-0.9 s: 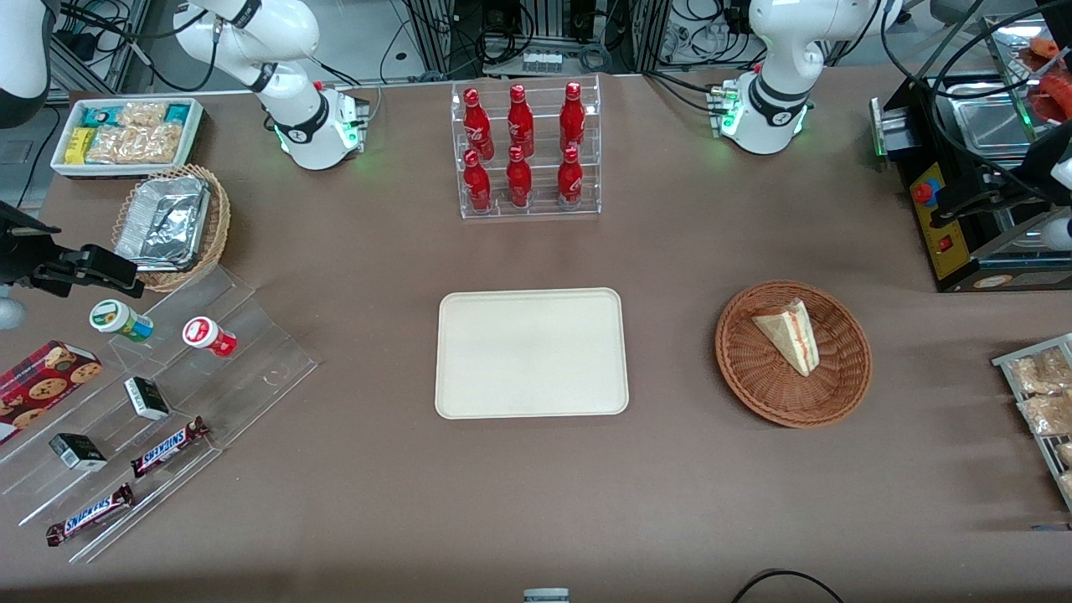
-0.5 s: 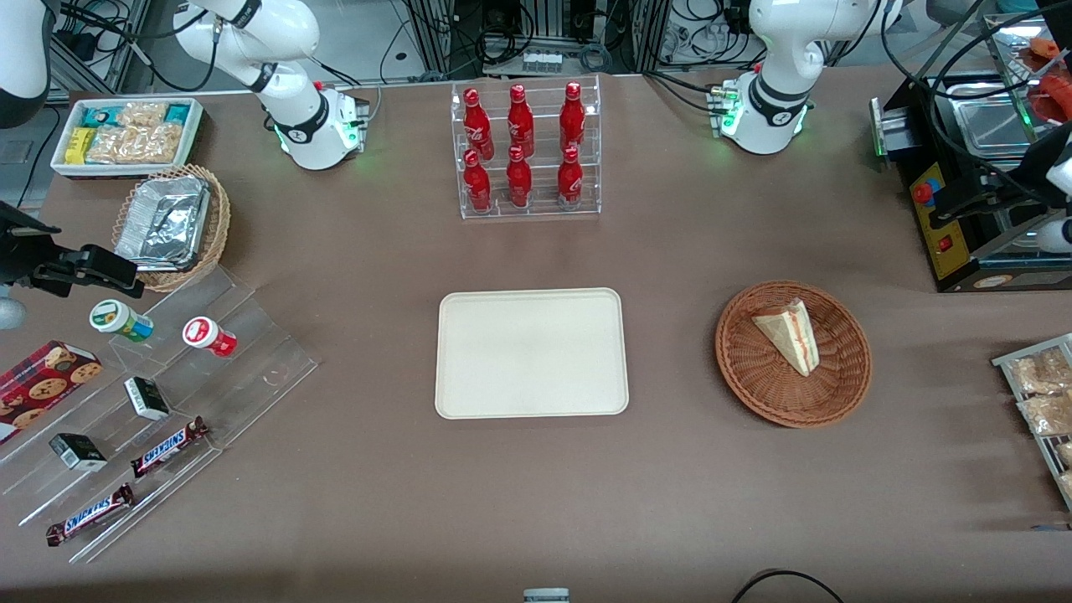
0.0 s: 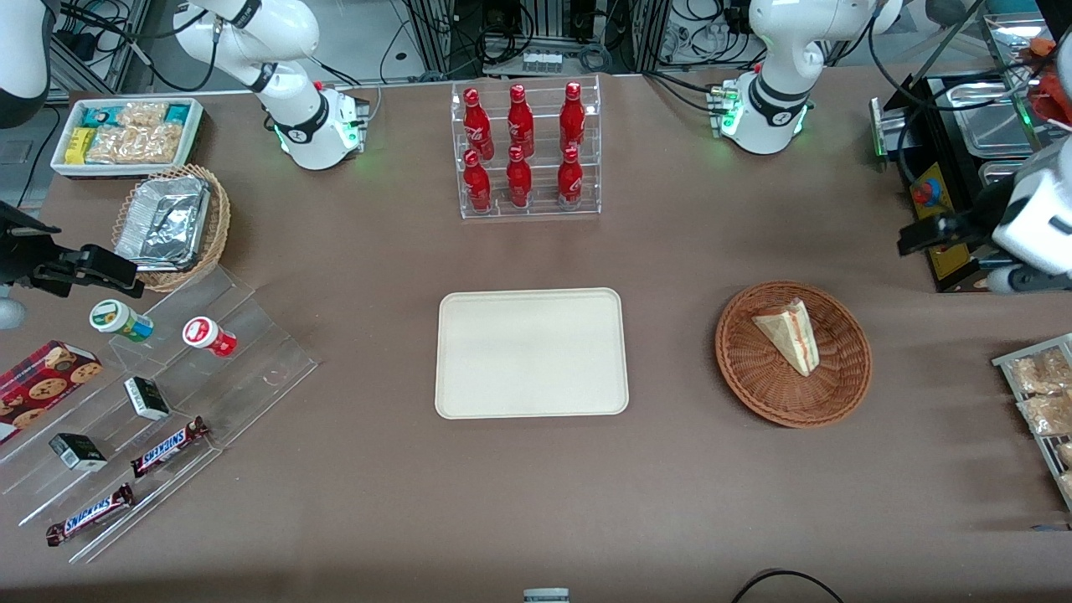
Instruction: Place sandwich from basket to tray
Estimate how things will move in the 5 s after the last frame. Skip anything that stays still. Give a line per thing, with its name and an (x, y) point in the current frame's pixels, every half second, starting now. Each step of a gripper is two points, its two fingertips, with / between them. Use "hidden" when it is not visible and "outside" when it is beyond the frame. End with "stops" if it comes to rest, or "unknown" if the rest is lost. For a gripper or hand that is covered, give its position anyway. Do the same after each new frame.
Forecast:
triangular sandwich: (789, 335) (789, 335) (789, 335) (789, 335) (789, 335) (789, 335) (788, 335) (769, 340) (734, 343) (644, 347) (593, 357)
gripper: (901, 249)/(967, 241) (850, 301)/(902, 282) (817, 323)/(861, 301) (806, 331)/(842, 305) (792, 335)/(827, 310) (784, 333)/(818, 309) (778, 332)/(803, 312) (779, 333)/(790, 325) (724, 318)/(734, 315) (635, 325)/(645, 324) (589, 338)/(599, 338)

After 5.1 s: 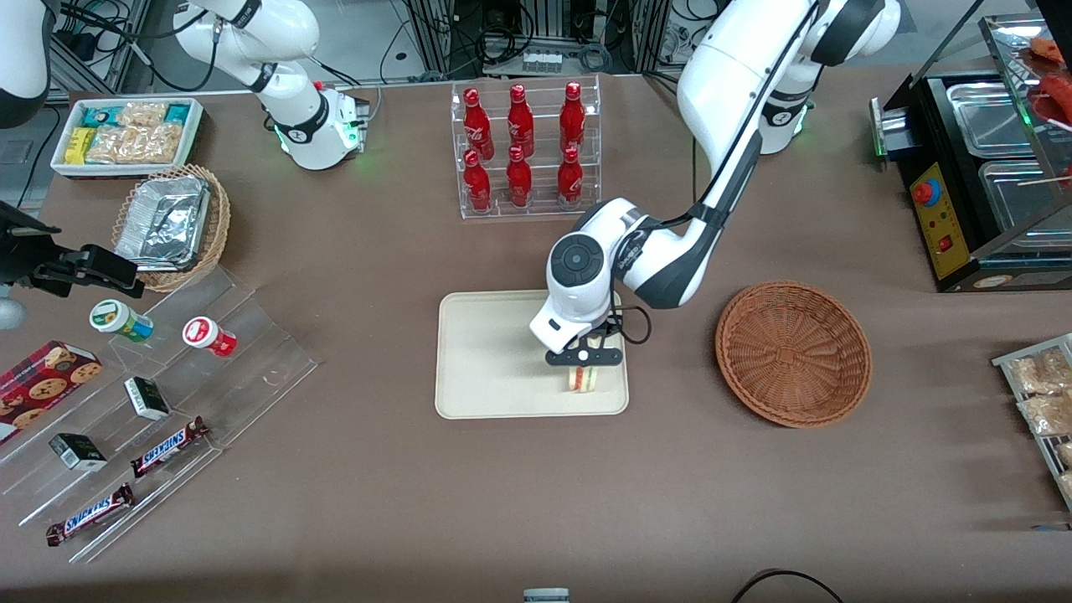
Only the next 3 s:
gripper: (583, 338)/(592, 338) (567, 345)/(576, 345) (555, 346)/(583, 346) (546, 356)/(593, 354) (599, 378)/(652, 371) (712, 370)/(771, 364) (820, 315)/(887, 307)

